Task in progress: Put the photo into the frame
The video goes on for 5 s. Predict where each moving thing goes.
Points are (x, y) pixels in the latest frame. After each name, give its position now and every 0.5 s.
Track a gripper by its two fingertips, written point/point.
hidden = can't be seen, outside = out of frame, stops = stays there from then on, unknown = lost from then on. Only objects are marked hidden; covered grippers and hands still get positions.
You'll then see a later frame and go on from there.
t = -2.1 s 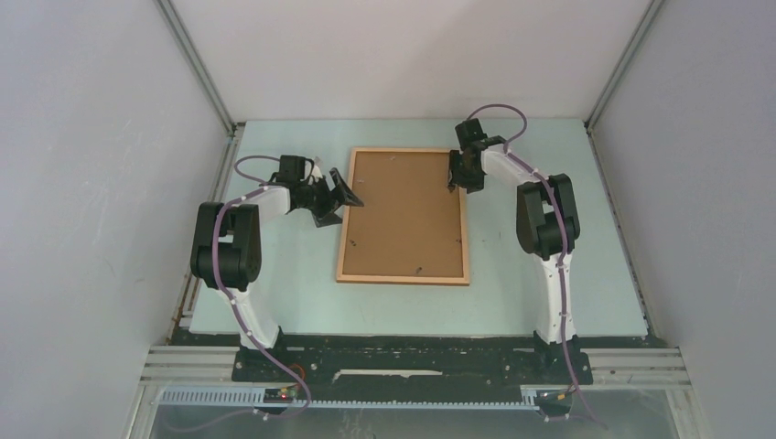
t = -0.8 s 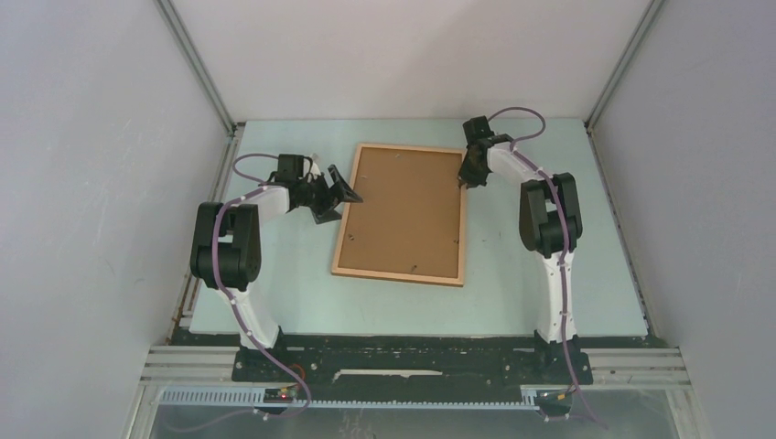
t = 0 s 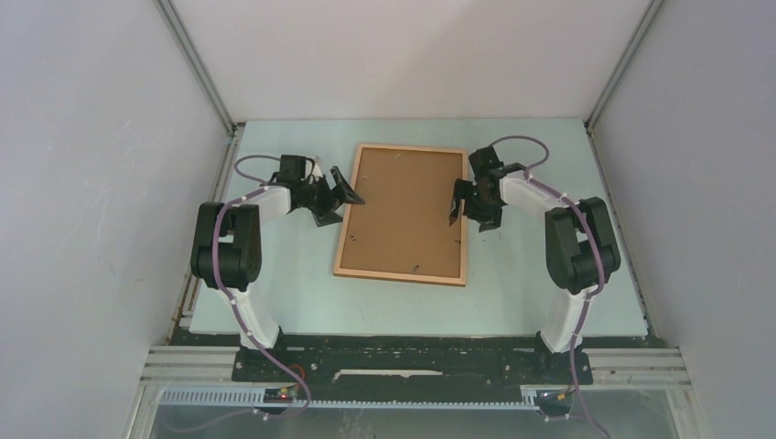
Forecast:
wooden picture frame with brown backing: (406, 213) (405, 221) (404, 229) (403, 233) (403, 233) (403, 233) (403, 233) (412, 243) stops
robot's left gripper: (344, 219)/(363, 202) (349, 239)/(368, 223) (384, 281)/(405, 270) (404, 298)/(425, 293) (375, 259)/(397, 260) (309, 214)/(331, 195) (310, 222)/(327, 201) (323, 246)/(336, 224) stops
robot's right gripper: (452, 223)/(478, 229) (443, 234)/(469, 237) (450, 207)/(475, 209) (437, 182)/(465, 183) (462, 249)/(491, 253) (451, 241)/(479, 248) (454, 239)/(481, 245) (474, 247)/(498, 255) (482, 247)/(498, 252) (484, 242)/(498, 247) (485, 242)/(498, 246)

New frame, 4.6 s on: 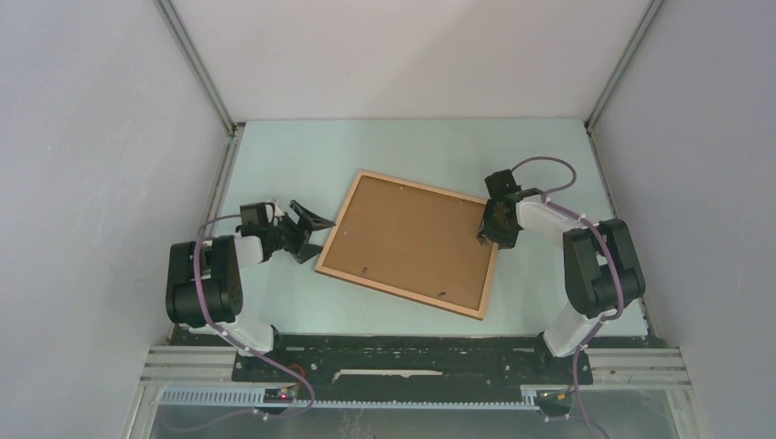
robot's left gripper: (324, 247)/(334, 224) (324, 247)/(334, 224) (324, 246)/(333, 223) (324, 246)/(333, 223) (324, 246)/(333, 223) (325, 246)/(333, 223) (325, 246)/(333, 223) (324, 246)/(333, 223) (324, 247)/(334, 224) (349, 277)/(366, 260) (337, 274)/(361, 261)
robot's right gripper: (483, 242)/(498, 246) (488, 242)/(498, 245) (495, 243)/(495, 243) (479, 234)/(498, 242) (482, 226)/(496, 232) (486, 229)/(504, 236) (491, 233)/(498, 236) (490, 233)/(498, 236) (476, 225)/(494, 233) (458, 171)/(475, 179) (457, 183)/(483, 191)

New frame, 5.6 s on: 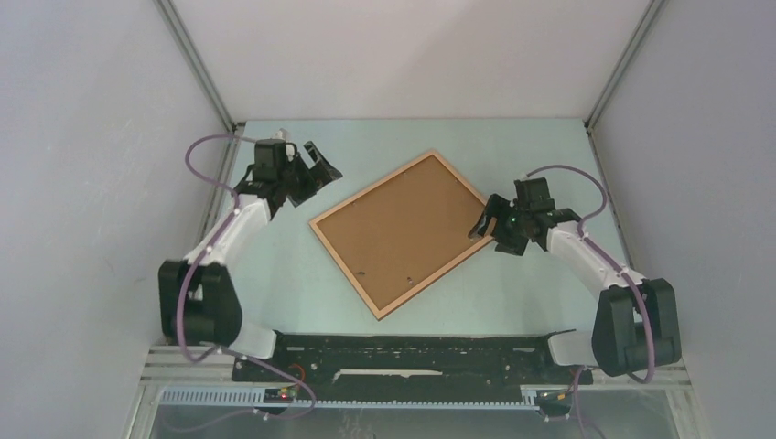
robot's left gripper: (315, 192)/(338, 174) (327, 197)/(349, 181) (331, 223)/(351, 206) (336, 243)/(355, 225) (338, 244)/(355, 224) (339, 244)/(355, 223) (338, 243)/(355, 223) (338, 243)/(355, 223) (339, 244)/(357, 225) (349, 265)/(368, 247) (334, 241)/(356, 224)
robot's right gripper: (471, 235)/(495, 247) (472, 238)/(490, 254) (460, 229)/(478, 244) (471, 223)/(491, 233) (477, 229)/(496, 236) (487, 229)/(493, 231) (489, 229)/(490, 229) (474, 232)/(490, 240) (460, 234)/(478, 242) (447, 202)/(466, 209) (463, 237)/(486, 242)

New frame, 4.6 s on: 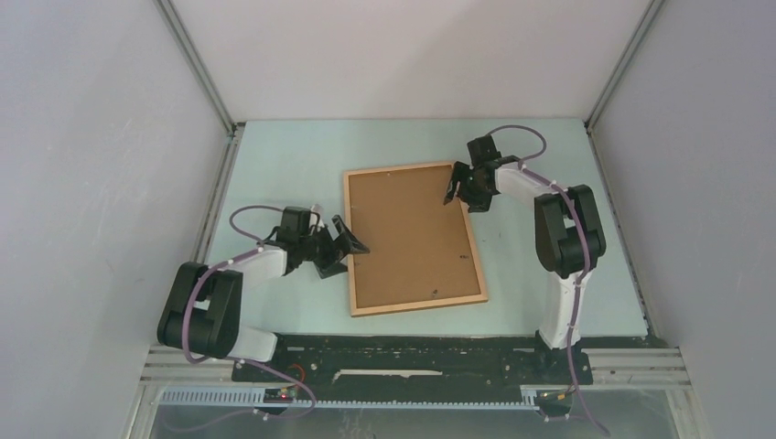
robot's left gripper: (347, 267)/(367, 250) (335, 237)/(356, 221) (339, 247)/(353, 237) (345, 243)/(352, 238) stops
robot's right gripper: (446, 203)/(468, 210) (462, 249)/(485, 253) (464, 259)/(484, 260) (462, 257)/(482, 259) (464, 259)/(482, 261) (463, 257)/(480, 258) (466, 257)/(478, 258) (467, 254)/(479, 258) (470, 248)/(477, 250) (467, 253)/(483, 254) (465, 255)/(486, 260)

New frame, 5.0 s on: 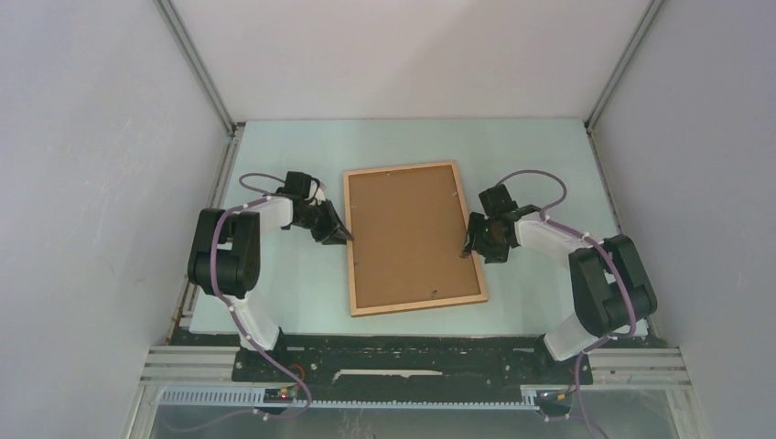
robot's left gripper: (349, 241)/(352, 238) (349, 241)/(352, 238) (349, 241)/(352, 238) (349, 240)/(352, 238) (349, 240)/(352, 238) (349, 240)/(352, 238) (349, 240)/(352, 238) (349, 240)/(352, 238) (349, 240)/(352, 238) (349, 240)/(352, 238) (347, 262)/(357, 253)
robot's right gripper: (464, 255)/(484, 261) (464, 255)/(480, 263) (464, 253)/(481, 263) (468, 255)/(479, 260) (460, 252)/(479, 260) (461, 254)/(479, 261) (464, 255)/(478, 259) (467, 258)/(478, 259) (473, 261)/(477, 261) (453, 254)/(477, 255) (446, 232)/(469, 234)

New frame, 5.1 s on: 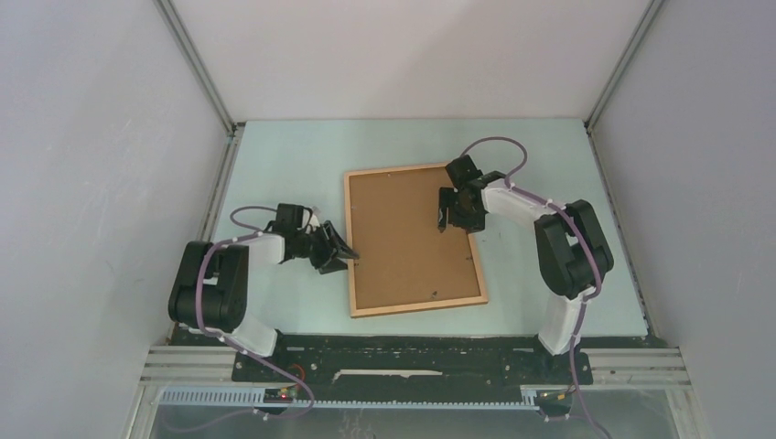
wooden picture frame with brown backing: (411, 239) (413, 239) (406, 235) (395, 236) (395, 236) (397, 239) stops
robot's left gripper: (347, 266)/(358, 256) (350, 278)/(365, 265) (368, 294)/(387, 282) (391, 291)/(413, 287) (310, 210)/(333, 193) (303, 214)/(326, 198) (313, 229)/(332, 209) (312, 238)/(331, 217) (313, 237)/(331, 216) (312, 237)/(330, 216) (295, 228)/(317, 209)
robot's right gripper: (444, 229)/(467, 231) (457, 229)/(480, 234) (438, 209)/(460, 212) (448, 194)/(472, 196) (467, 257)/(493, 264) (457, 259)/(483, 267) (458, 257)/(482, 264) (469, 255)/(486, 259) (482, 255)/(482, 255) (467, 246)/(483, 252) (456, 255)/(482, 255)

